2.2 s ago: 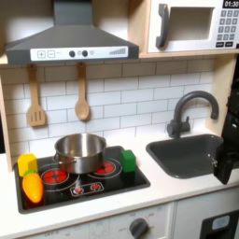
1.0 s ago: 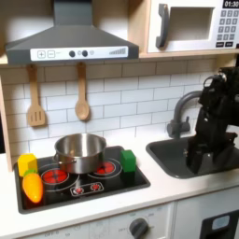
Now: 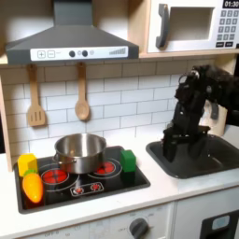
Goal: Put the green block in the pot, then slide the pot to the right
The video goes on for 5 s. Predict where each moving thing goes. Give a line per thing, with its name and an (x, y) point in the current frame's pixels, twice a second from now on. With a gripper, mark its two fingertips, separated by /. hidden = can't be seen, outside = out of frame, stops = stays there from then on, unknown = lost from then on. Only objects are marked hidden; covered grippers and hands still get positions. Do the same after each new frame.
gripper: (169, 159)/(189, 156) (161, 154)/(180, 151) (151, 148)/(171, 146) (142, 146)/(160, 143) (137, 145)/(155, 143) (131, 145)/(149, 143) (125, 147)/(143, 145) (122, 148)/(140, 146) (120, 150)/(138, 148) (119, 153)/(136, 151) (118, 155)/(136, 153)

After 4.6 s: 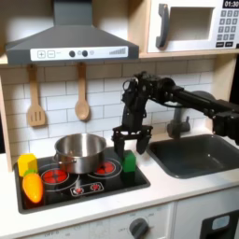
green block: (128, 161) (128, 161) (128, 161) (128, 161) (128, 161) (128, 161) (131, 161) (133, 162) (133, 159) (131, 156) (126, 149)
gripper: (119, 153)/(136, 151) (118, 155)/(136, 153) (118, 160)/(136, 158) (120, 163)/(137, 161) (119, 166)/(136, 164) (119, 166)/(136, 164) (122, 167)/(134, 165) (125, 167)/(134, 166) (126, 165)/(135, 164) (123, 162)/(132, 160) (118, 154)/(127, 152)

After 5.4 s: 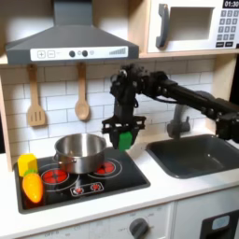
green block: (124, 140) (115, 136) (106, 134) (97, 132) (91, 132) (81, 146) (75, 154) (75, 154) (77, 154) (79, 154) (89, 155)
silver metal pot: (80, 153) (80, 153) (80, 153) (80, 153) (80, 153) (80, 153) (80, 153) (80, 153) (82, 154) (85, 154) (94, 155)
gripper: (115, 144)/(125, 143) (106, 140)/(116, 139) (95, 136)/(104, 135) (86, 135)/(96, 134) (81, 134)/(90, 133) (75, 136)/(88, 135) (72, 139)/(90, 137) (72, 144)/(90, 142) (77, 147)/(95, 145) (81, 153)/(99, 151) (89, 155)/(107, 154)

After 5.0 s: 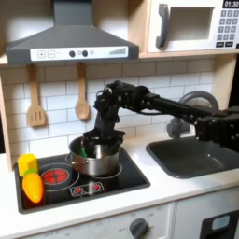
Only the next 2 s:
green block: (89, 155) (95, 155) (102, 156) (108, 157) (111, 158)
silver metal pot: (94, 155) (101, 156) (107, 157) (113, 158) (117, 159)
gripper: (89, 155)/(107, 154) (96, 156)/(114, 154) (101, 158)/(119, 156) (109, 158)/(127, 156) (114, 158)/(132, 157)

